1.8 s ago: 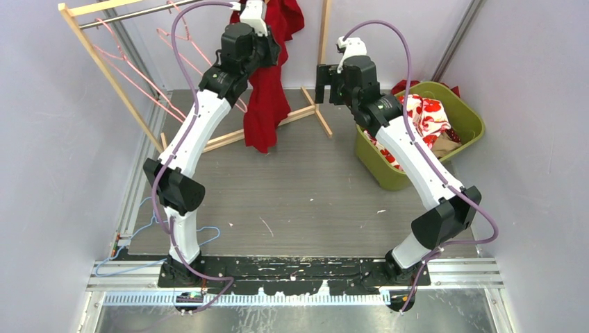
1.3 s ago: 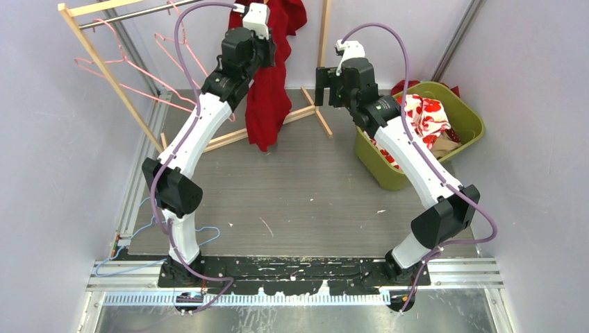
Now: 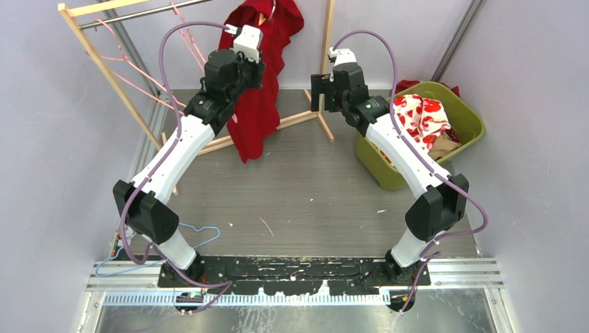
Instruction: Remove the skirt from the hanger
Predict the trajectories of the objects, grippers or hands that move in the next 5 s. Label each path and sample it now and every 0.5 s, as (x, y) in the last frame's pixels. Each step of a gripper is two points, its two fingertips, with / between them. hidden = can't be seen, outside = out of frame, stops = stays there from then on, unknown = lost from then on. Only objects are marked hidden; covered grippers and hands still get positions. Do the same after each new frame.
red pleated skirt: (258, 74) (257, 112) (253, 154) (275, 186) (280, 184) (281, 182) (283, 190) (281, 174) (289, 150) (324, 152) (339, 159)
wooden hanger with metal hook: (260, 22) (260, 60) (277, 104) (294, 142) (302, 144) (302, 142) (296, 137) (294, 122) (300, 108) (315, 102) (320, 102)
pink wire hanger: (201, 61) (180, 63) (196, 61) (191, 66) (190, 63) stops
robot's left gripper: (259, 62)/(264, 63) (246, 103)/(250, 106) (251, 146)/(254, 149) (263, 173)/(264, 177) (267, 175)/(268, 178) (269, 174)/(270, 177) (263, 170)/(264, 173) (263, 146)/(266, 150) (258, 100)/(270, 117) (275, 98)/(285, 114) (293, 90)/(301, 106)
robot's right gripper: (314, 100)/(341, 97) (320, 102)/(346, 93) (322, 101)/(347, 85) (309, 127)/(328, 108) (311, 154)/(326, 132) (311, 148)/(328, 125) (322, 148)/(324, 145) (326, 124)/(330, 119) (338, 114)/(342, 109) (346, 114)/(350, 110) (346, 118)/(350, 114)

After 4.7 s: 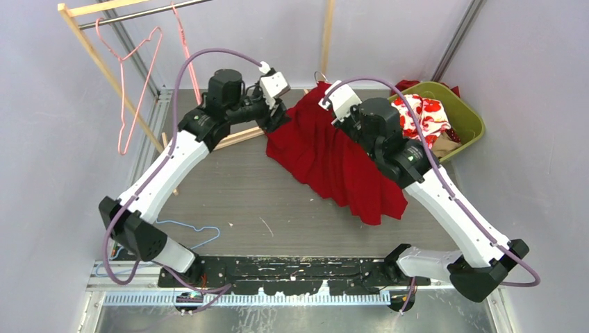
red pleated skirt: (339, 156) (339, 161) (341, 172) (342, 170) (344, 171) (344, 169) (346, 167) (326, 157) (305, 146) (298, 140) (301, 133)
wooden hanger with metal hook: (321, 101) (319, 103) (317, 114) (317, 113) (319, 116) (319, 113) (318, 111) (310, 104) (296, 97) (288, 97) (292, 91)
pink wire hanger: (133, 85) (131, 85) (135, 84) (136, 82) (138, 81) (137, 77) (130, 74) (127, 72) (130, 74) (133, 78) (132, 82)
pink wire hanger: (188, 63) (193, 61) (195, 59) (194, 57) (193, 55) (186, 55) (186, 58) (187, 59) (176, 63) (161, 69) (157, 72)
robot's left gripper: (283, 103)/(292, 118) (297, 91)/(304, 107) (302, 110)/(303, 118) (307, 123)/(307, 126) (307, 124)/(308, 134) (295, 105)/(299, 122) (302, 114)/(302, 115) (291, 114)/(291, 115) (263, 114)/(263, 115) (260, 137)/(260, 138) (271, 142)/(271, 142)
robot's right gripper: (348, 114)/(352, 110) (349, 122)/(353, 118) (346, 133)/(349, 129) (347, 134)/(351, 129) (350, 133)/(353, 129) (349, 129)/(353, 125) (351, 129)/(354, 125) (342, 121)/(346, 117) (326, 101)/(330, 98) (325, 102)/(329, 99) (328, 91)/(332, 87)

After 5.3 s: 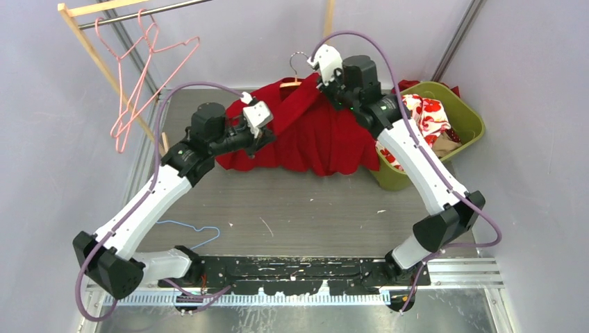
red pleated skirt: (304, 130) (330, 171) (316, 187) (298, 160) (293, 153) (291, 160) (289, 166) (288, 166) (289, 166) (295, 165) (310, 167)
wooden hanger with metal hook: (294, 87) (326, 132) (322, 150) (311, 139) (306, 134) (302, 134) (299, 134) (298, 135) (298, 134) (303, 128) (315, 126)
pink wire hanger: (155, 74) (167, 69) (168, 71) (161, 72) (161, 72) (163, 72) stops
robot's left gripper: (276, 138)/(276, 139) (286, 123)/(287, 124) (281, 130)/(281, 130) (287, 85)/(287, 86) (285, 99)/(286, 100) (283, 102)/(284, 103) (280, 104)/(280, 104) (279, 104)/(279, 105) (278, 105)/(278, 106) (276, 108)/(277, 108) (274, 122)/(278, 129)
robot's right gripper: (330, 90)/(335, 86) (346, 92)/(347, 91) (344, 100)/(344, 100) (328, 121)/(335, 116) (334, 129)/(346, 123) (321, 122)/(334, 116) (316, 122)/(327, 118) (314, 129)/(325, 125) (313, 132)/(317, 131) (324, 114)/(325, 114) (347, 95)/(347, 94)

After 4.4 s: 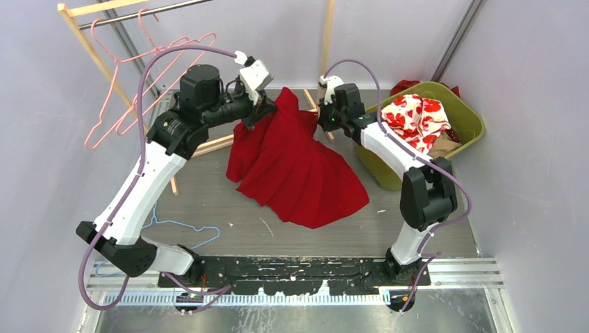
red pleated skirt: (293, 165) (308, 167) (324, 169) (331, 180) (336, 193) (339, 199) (340, 197) (314, 169) (292, 156) (280, 159) (279, 150)
wooden hanger with metal hook: (302, 129) (314, 126) (325, 123) (326, 128) (322, 137) (320, 142) (320, 145) (305, 127) (293, 116) (285, 118) (284, 110)
robot's left gripper: (277, 106)/(278, 106) (275, 122)/(276, 125) (280, 100)/(290, 118) (317, 114)/(318, 132) (324, 132)/(322, 148) (327, 133)/(325, 149) (332, 147)/(331, 150) (311, 132)/(312, 134) (291, 114)/(293, 116) (281, 115)/(283, 118) (272, 124)/(273, 127)
robot's right gripper: (321, 121)/(321, 121) (345, 93)/(346, 92) (349, 110)/(350, 110) (342, 122)/(343, 122) (337, 129)/(337, 128) (339, 132)/(339, 131) (339, 125)/(340, 124) (333, 120)/(355, 102) (317, 123)/(337, 110) (313, 115)/(316, 113) (345, 98)/(346, 97)

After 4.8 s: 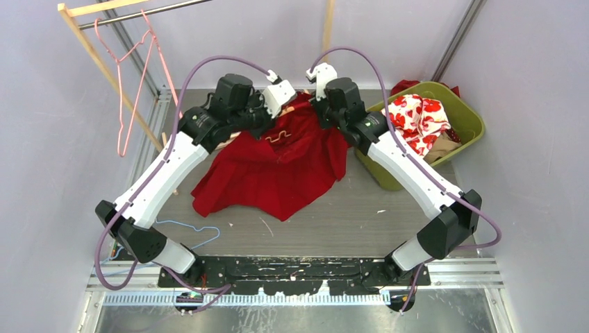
red pleated skirt: (275, 160) (284, 138) (293, 115) (312, 83) (307, 77) (308, 74) (313, 74) (319, 76) (325, 75) (322, 75) (312, 75)
wooden hanger with metal hook: (281, 120) (289, 99) (297, 79) (296, 65) (292, 54) (292, 50) (296, 51) (298, 50) (302, 46) (302, 44) (297, 44)
robot's left gripper: (274, 121)/(275, 124) (277, 117)/(278, 119) (293, 82)/(295, 84) (297, 59)/(299, 61) (294, 39)/(296, 40) (292, 38)/(295, 40) (296, 44)/(299, 46) (299, 46)/(301, 47) (312, 43)/(315, 44) (301, 39)/(303, 40) (295, 34)/(298, 34)
robot's right gripper: (321, 111)/(321, 110) (335, 80)/(336, 79) (309, 70)/(310, 69) (309, 62)/(310, 61) (322, 52)/(329, 50) (308, 81)/(333, 66) (295, 106)/(319, 85) (302, 96)/(303, 95) (285, 110)/(286, 110) (270, 109)/(271, 109) (264, 106)/(265, 105)

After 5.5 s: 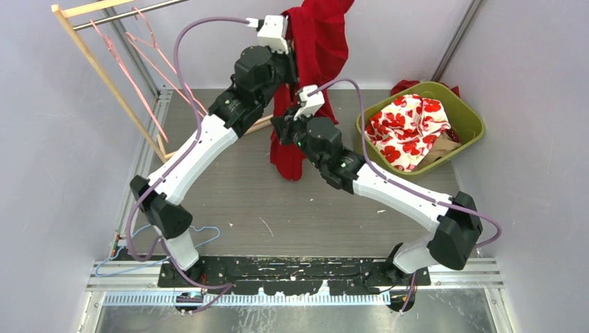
red pleated skirt: (310, 83) (299, 94) (310, 87) (294, 94) (290, 100) (289, 126) (283, 124) (288, 107) (301, 90) (306, 88) (311, 88)
wooden hanger with metal hook: (292, 57) (286, 72) (293, 76) (281, 67) (277, 82) (278, 102) (267, 102) (280, 81) (287, 64) stops
robot's left gripper: (294, 52)/(297, 53) (292, 55)/(295, 55) (300, 66)/(303, 66) (291, 53)/(294, 53) (291, 69)/(293, 69) (293, 88)/(295, 89) (282, 90)/(284, 91) (290, 72)/(293, 73) (296, 55)/(299, 55) (301, 54)/(304, 55) (301, 57)/(303, 58)
robot's right gripper: (272, 121)/(273, 121) (253, 151)/(254, 150) (263, 170)/(282, 157) (281, 134)/(312, 117) (304, 92)/(333, 80) (299, 80)/(328, 67) (307, 84)/(327, 77) (297, 102)/(315, 93) (265, 131)/(280, 122) (267, 124)/(280, 117) (267, 127)/(269, 126)

